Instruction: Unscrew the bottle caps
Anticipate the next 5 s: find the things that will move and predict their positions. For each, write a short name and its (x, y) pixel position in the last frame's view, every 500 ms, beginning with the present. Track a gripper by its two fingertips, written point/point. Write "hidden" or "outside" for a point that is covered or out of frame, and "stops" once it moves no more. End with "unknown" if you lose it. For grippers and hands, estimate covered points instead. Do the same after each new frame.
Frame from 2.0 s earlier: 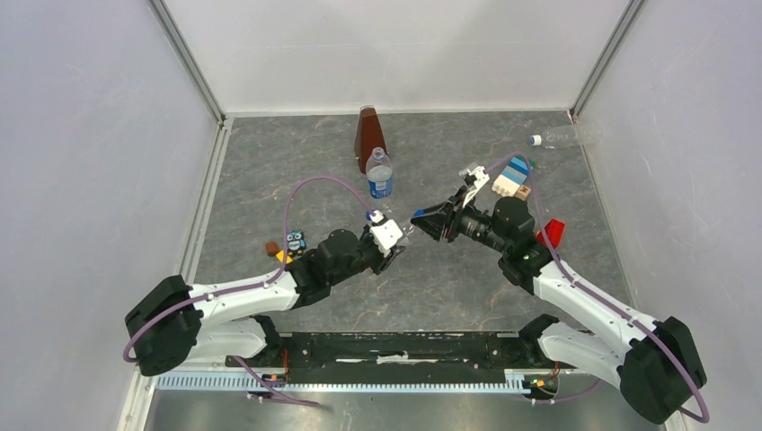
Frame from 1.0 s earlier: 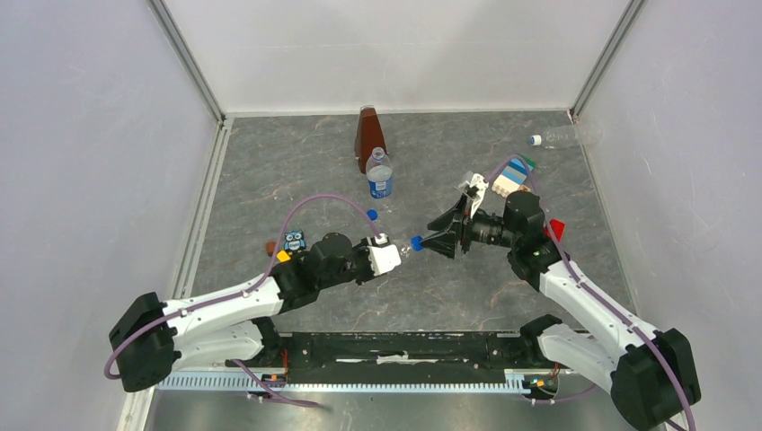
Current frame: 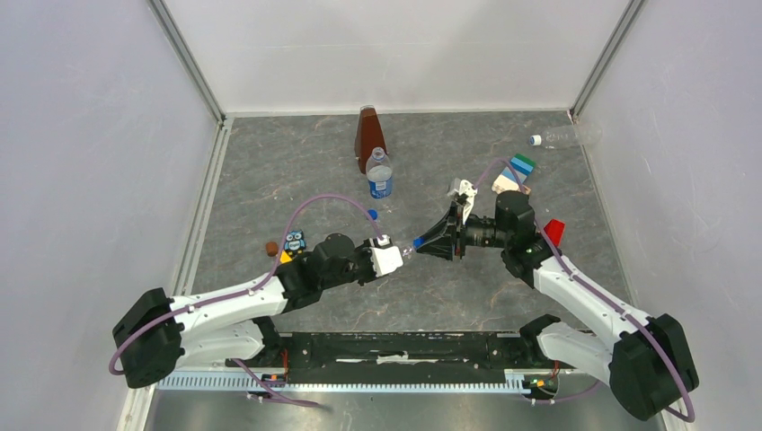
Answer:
small clear plastic bottle: (394, 255) (394, 254) (393, 254) (393, 254) (392, 257) (390, 269) (388, 279) (382, 253) (380, 247) stops
blue bottle cap: (418, 243) (417, 242) (417, 242) (416, 242) (416, 246) (415, 259) (413, 271) (405, 241) (404, 234) stops
robot's left gripper: (389, 252)/(393, 263) (390, 252)/(393, 263) (388, 251)/(391, 262) (387, 251)/(391, 262) (387, 251)/(391, 262) (386, 271)/(388, 282) (384, 280)/(385, 292) (376, 249)/(381, 260) (374, 243)/(380, 254) stops
robot's right gripper: (418, 246)/(419, 239) (416, 246)/(419, 233) (417, 247)/(420, 235) (416, 245)/(418, 236) (416, 244)/(418, 237) (415, 267)/(414, 258) (414, 276)/(412, 267) (413, 272)/(416, 242) (406, 239)/(411, 222) (403, 235)/(406, 224) (403, 235)/(405, 227)

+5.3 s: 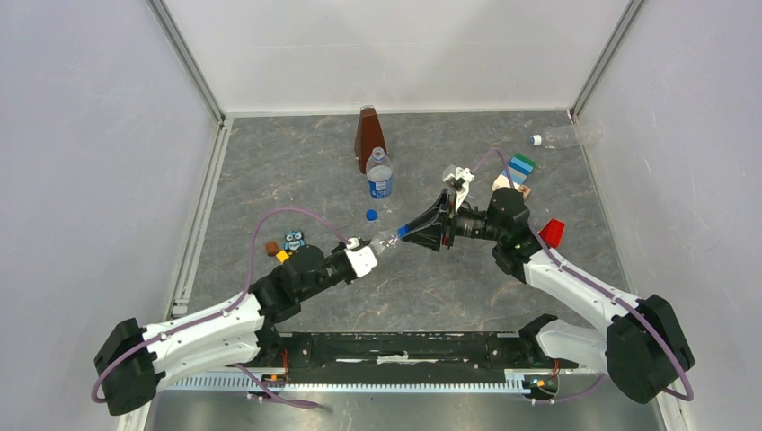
small clear plastic bottle: (380, 245) (382, 251) (394, 268) (396, 274) (387, 256) (380, 249) (383, 249) (384, 249) (385, 250) (385, 251) (390, 261)
blue bottle cap: (402, 232) (407, 239) (418, 259) (420, 267) (410, 246) (403, 237) (406, 238) (408, 237) (409, 239) (409, 240) (415, 252)
robot's left gripper: (374, 242)/(380, 252) (377, 247)/(382, 258) (391, 266)/(393, 278) (393, 281)/(392, 292) (378, 254)/(382, 266) (373, 245)/(379, 256) (376, 247)/(381, 258) (378, 246)/(383, 257) (380, 248)/(385, 259) (379, 246)/(384, 257) (385, 260)/(388, 272)
robot's right gripper: (403, 236)/(405, 228) (405, 240)/(407, 233) (420, 264)/(420, 253) (422, 279)/(421, 267) (420, 269)/(424, 237) (411, 235)/(418, 217) (407, 235)/(411, 221) (409, 242)/(411, 229) (409, 242)/(411, 229) (410, 239)/(410, 235) (415, 255)/(415, 247)

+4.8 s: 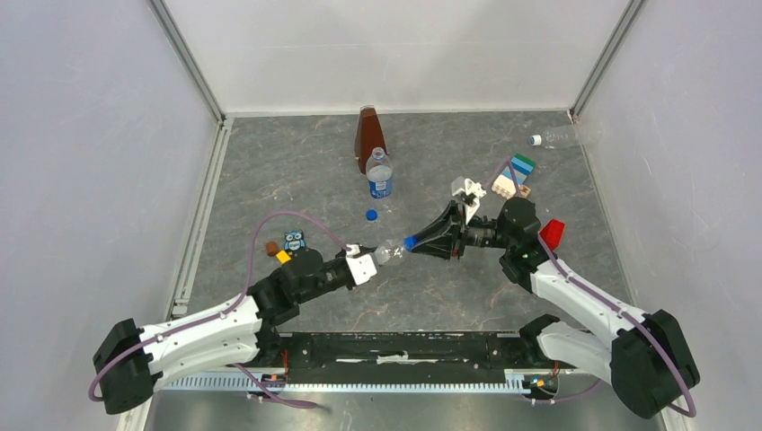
small clear plastic bottle: (386, 254) (399, 275) (397, 274) (392, 261) (387, 248) (384, 243) (384, 243) (384, 244) (388, 252) (395, 266) (395, 265)
blue bottle cap: (410, 243) (424, 266) (422, 265) (416, 251) (411, 236) (408, 230) (408, 231) (407, 232) (412, 241) (419, 256) (418, 254)
robot's left gripper: (381, 250)/(386, 261) (392, 272)/(394, 284) (393, 279)/(394, 291) (381, 249)/(386, 260) (378, 243)/(383, 254) (377, 243)/(382, 254) (378, 243)/(384, 253) (379, 243)/(384, 254) (381, 248)/(386, 259) (389, 266)/(392, 277) (389, 258)/(392, 269)
robot's right gripper: (412, 244)/(412, 238) (423, 270)/(422, 261) (424, 281)/(422, 264) (417, 262)/(421, 235) (409, 238)/(415, 219) (408, 232)/(410, 225) (408, 233)/(411, 225) (408, 233)/(410, 226) (411, 242)/(412, 234) (420, 264)/(420, 253) (421, 270)/(422, 242)

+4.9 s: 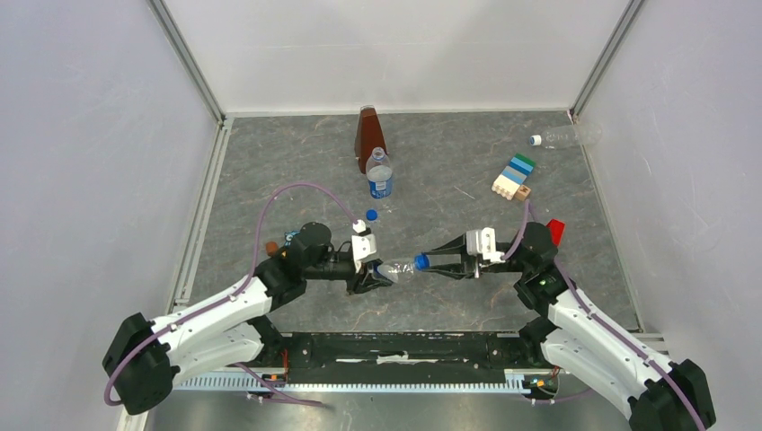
small clear plastic bottle: (398, 270) (390, 251) (383, 241) (381, 240) (383, 242) (392, 257) (398, 261) (398, 257) (391, 246) stops
blue bottle cap: (421, 261) (411, 240) (405, 228) (403, 226) (404, 228) (416, 247) (421, 251) (419, 246) (412, 233) stops
robot's left gripper: (390, 270)/(392, 280) (381, 245)/(386, 255) (378, 243)/(383, 253) (377, 240)/(382, 251) (376, 240)/(382, 251) (386, 252)/(390, 264) (400, 274)/(401, 286) (391, 252)/(395, 263) (386, 247)/(390, 258) stops
robot's right gripper: (421, 267)/(421, 255) (417, 259)/(423, 231) (405, 236)/(411, 221) (403, 228)/(407, 217) (403, 230)/(404, 224) (413, 250)/(413, 240) (425, 272)/(424, 260) (421, 264)/(424, 239) (411, 241)/(417, 220) (408, 233)/(411, 223) (408, 229)/(410, 223)

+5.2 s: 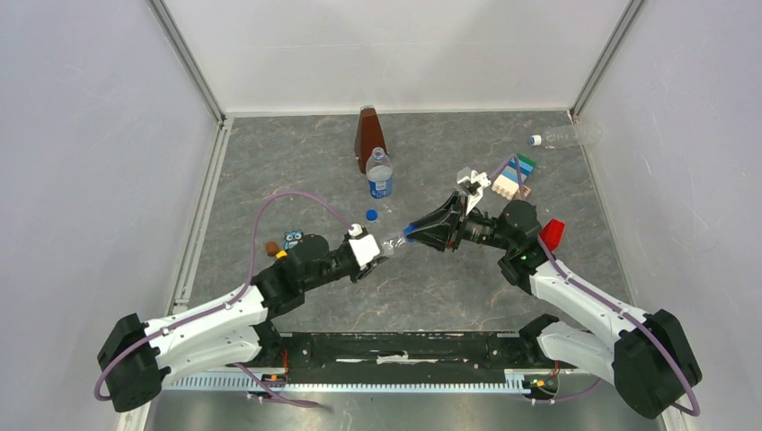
small clear plastic bottle: (388, 244) (396, 266) (400, 267) (391, 247) (386, 241) (385, 239) (386, 240) (389, 246) stops
blue bottle cap: (410, 230) (419, 254) (423, 257) (411, 235) (407, 230) (406, 225) (408, 226) stops
robot's left gripper: (384, 244)/(389, 255) (393, 266)/(394, 277) (396, 273)/(396, 284) (383, 247)/(387, 258) (379, 243)/(385, 253) (378, 239)/(384, 249) (377, 238)/(383, 248) (380, 243)/(385, 254) (392, 271)/(393, 282) (391, 274)/(393, 284) (388, 256)/(391, 266)
robot's right gripper: (408, 232)/(410, 225) (416, 257)/(416, 247) (422, 273)/(422, 249) (419, 254)/(425, 228) (417, 226)/(426, 208) (408, 225)/(414, 214) (406, 229)/(408, 223) (407, 233)/(408, 228) (419, 262)/(418, 253) (420, 264)/(420, 254) (419, 260)/(423, 236)

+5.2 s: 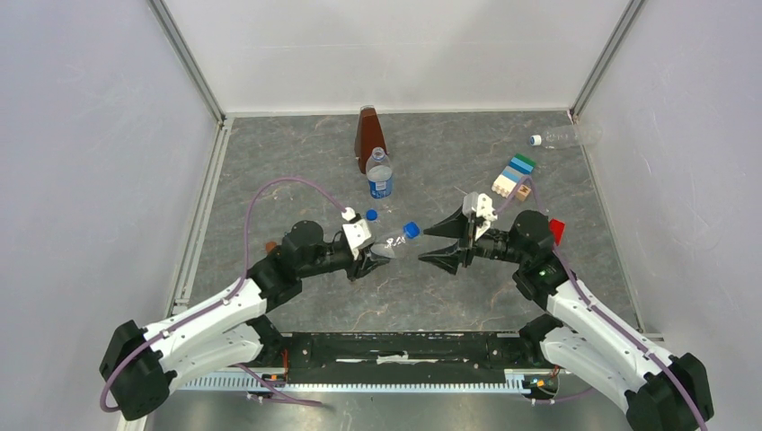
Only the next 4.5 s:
blue bottle cap: (411, 230) (406, 232) (405, 230) (406, 226) (411, 236) (416, 246) (409, 240) (398, 233) stops
robot's left gripper: (385, 249)/(389, 259) (380, 245)/(385, 255) (377, 241)/(383, 250) (377, 238)/(383, 248) (384, 249)/(388, 259) (392, 271)/(392, 281) (381, 253)/(384, 262) (369, 247)/(375, 257) stops
robot's right gripper: (419, 254)/(423, 231) (410, 229)/(418, 215) (407, 231)/(412, 220) (405, 230)/(407, 226) (413, 248)/(414, 239) (422, 267)/(421, 256) (417, 260)/(421, 237) (411, 238)/(418, 220) (405, 231)/(409, 219) (402, 231)/(406, 222)

